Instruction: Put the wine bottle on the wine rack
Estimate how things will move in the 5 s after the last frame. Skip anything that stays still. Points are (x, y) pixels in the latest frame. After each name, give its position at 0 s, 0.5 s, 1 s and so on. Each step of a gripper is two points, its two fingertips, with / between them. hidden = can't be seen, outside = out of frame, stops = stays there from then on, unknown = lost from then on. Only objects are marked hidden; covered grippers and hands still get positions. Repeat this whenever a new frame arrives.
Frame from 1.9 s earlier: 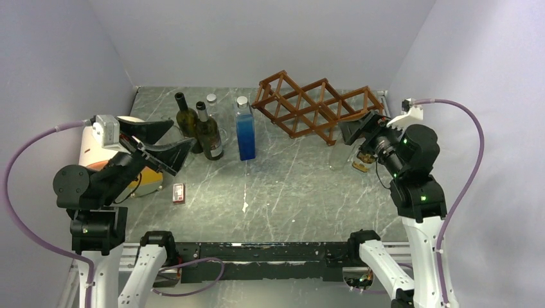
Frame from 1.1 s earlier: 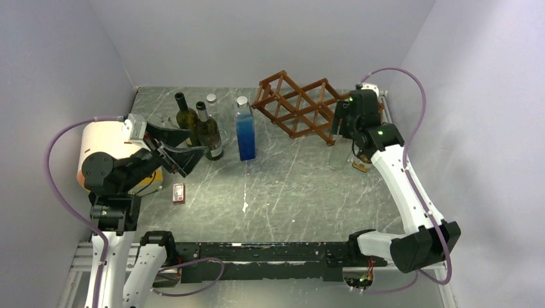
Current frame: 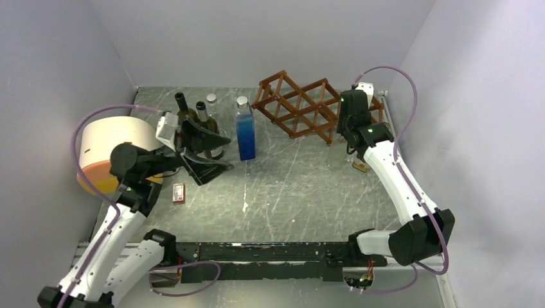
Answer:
clear glass wine bottle: (341, 151) (330, 147) (315, 150) (307, 151) (304, 151) (303, 153) (306, 160) (306, 163) (305, 163) (304, 162) (306, 154)
robot's left gripper: (229, 140)/(233, 163) (279, 154)/(288, 175) (290, 163)/(305, 182) (289, 153)/(307, 172) (294, 153)/(303, 166) (291, 146)/(297, 162) (296, 143)/(296, 160) (295, 147)/(293, 164) (294, 148)/(292, 165) (292, 142)/(293, 163) (269, 136)/(282, 155)
robot's right gripper: (344, 125)/(353, 126) (334, 127)/(342, 128) (324, 139)/(332, 139) (320, 134)/(328, 134) (318, 135)/(324, 135) (317, 135)/(339, 133) (307, 149)/(326, 144) (300, 165)/(313, 160) (296, 170)/(310, 165) (299, 165)/(311, 162) (311, 154)/(325, 151)

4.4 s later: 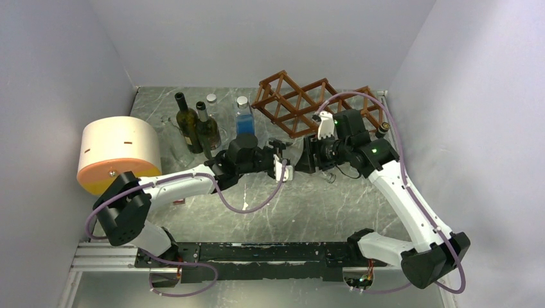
clear glass wine bottle: (304, 163) (306, 155) (307, 148) (309, 141) (305, 137) (301, 132) (299, 126) (299, 123) stops
robot's left gripper: (293, 144)/(292, 164) (271, 135)/(283, 156) (254, 168)/(269, 177) (265, 175)/(278, 181) (262, 171)/(274, 180) (255, 158)/(269, 167) (249, 153)/(263, 163) (251, 150)/(264, 160) (250, 150)/(265, 161) (244, 148)/(260, 157) (243, 149)/(259, 159)
robot's right gripper: (298, 167)/(310, 163) (311, 152)/(325, 150) (306, 165)/(320, 164) (299, 151)/(312, 153) (296, 147)/(309, 150) (293, 138)/(305, 143) (291, 130)/(302, 135) (293, 125)/(304, 131) (288, 123)/(307, 132) (292, 133)/(311, 140) (293, 144)/(302, 146)

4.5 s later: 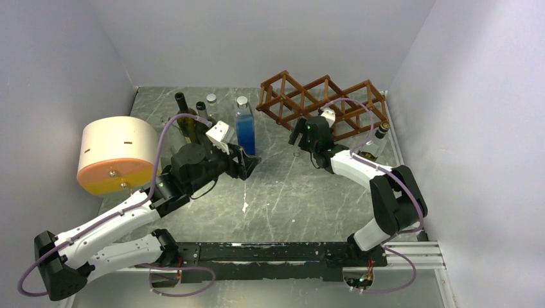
clear square bottle with black cap: (369, 151) (369, 151) (369, 151) (369, 151) (369, 151) (369, 151) (369, 151) (369, 151) (353, 155) (324, 163) (295, 170)
robot's left gripper: (244, 148)/(260, 157) (243, 150)/(259, 159) (243, 150)/(258, 159) (243, 150)/(258, 159) (242, 146)/(258, 155) (241, 145)/(257, 155) (241, 147)/(257, 157) (242, 147)/(258, 158) (246, 150)/(264, 167) (268, 163)/(279, 185) (266, 162)/(280, 181)
robot's right gripper: (292, 136)/(310, 142) (294, 144)/(301, 146) (293, 140)/(300, 142) (292, 134)/(309, 138) (323, 118)/(343, 124) (377, 110)/(399, 123) (379, 129)/(396, 139) (377, 130)/(387, 135) (364, 132)/(371, 134) (333, 140)/(339, 139) (302, 150)/(307, 148)

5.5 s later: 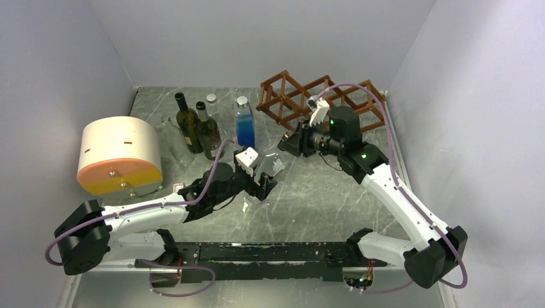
clear square bottle with black cap: (272, 165) (272, 161) (272, 160) (274, 163) (276, 169) (275, 175) (275, 176) (274, 177) (274, 175) (275, 167) (292, 173)
robot's left gripper: (260, 166)/(277, 182) (261, 164)/(275, 178) (261, 163)/(276, 181) (260, 168)/(270, 184) (256, 161)/(260, 180) (258, 160)/(258, 178) (259, 160)/(259, 177) (257, 161)/(257, 178) (257, 160)/(258, 177) (254, 149)/(261, 174) (239, 148)/(255, 172)
robot's right gripper: (281, 145)/(286, 143) (280, 138)/(285, 137) (283, 136)/(288, 135) (285, 139)/(302, 134) (282, 144)/(299, 134) (271, 165)/(286, 153) (269, 182)/(281, 170) (269, 186)/(281, 174) (271, 185)/(280, 174) (277, 178)/(289, 168) (293, 181)/(308, 173)

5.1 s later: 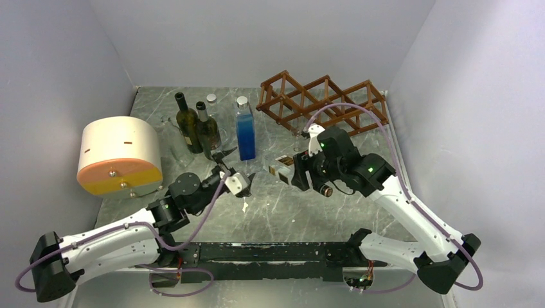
clear square bottle with black cap: (295, 174) (316, 152) (335, 152) (340, 151) (339, 151) (339, 150) (339, 150) (339, 148) (338, 143) (335, 137) (332, 133)
robot's left gripper: (237, 147)/(254, 171) (214, 149)/(241, 157) (218, 155)/(243, 158) (222, 157)/(247, 161) (225, 157)/(249, 162) (225, 156)/(249, 161) (225, 156)/(249, 161) (225, 155)/(249, 161) (228, 157)/(251, 163) (230, 159)/(253, 166) (232, 160)/(254, 167)
robot's right gripper: (294, 181)/(310, 173) (313, 162)/(333, 157) (332, 166)/(353, 167) (334, 160)/(352, 165) (331, 153)/(349, 158) (331, 153)/(348, 158) (332, 153)/(348, 158) (331, 150)/(347, 155) (331, 144)/(346, 149) (328, 140)/(343, 143) (328, 136)/(343, 141)

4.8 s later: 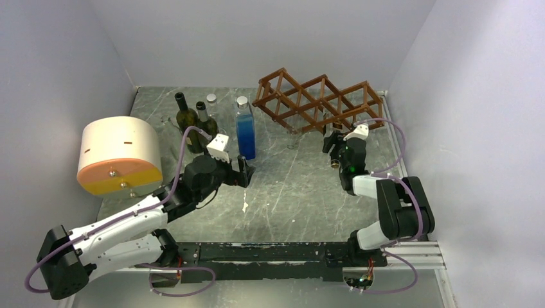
clear square bottle with black cap: (332, 134) (331, 132) (330, 127) (330, 125) stops
robot's left gripper: (231, 159)/(254, 167) (232, 160)/(254, 167) (232, 160)/(254, 168) (232, 159)/(255, 166) (233, 159)/(255, 166) (234, 157)/(256, 164) (231, 152)/(253, 160) (229, 151)/(252, 160) (222, 145)/(246, 152) (197, 126)/(225, 132) (182, 135)/(210, 135)
robot's right gripper: (327, 138)/(342, 142) (328, 135)/(343, 140) (328, 130)/(342, 135) (328, 120)/(348, 128) (338, 116)/(358, 125) (331, 143)/(347, 148) (332, 143)/(339, 145) (330, 141)/(341, 144) (332, 126)/(349, 131) (283, 121)/(301, 117) (239, 119)/(260, 111)

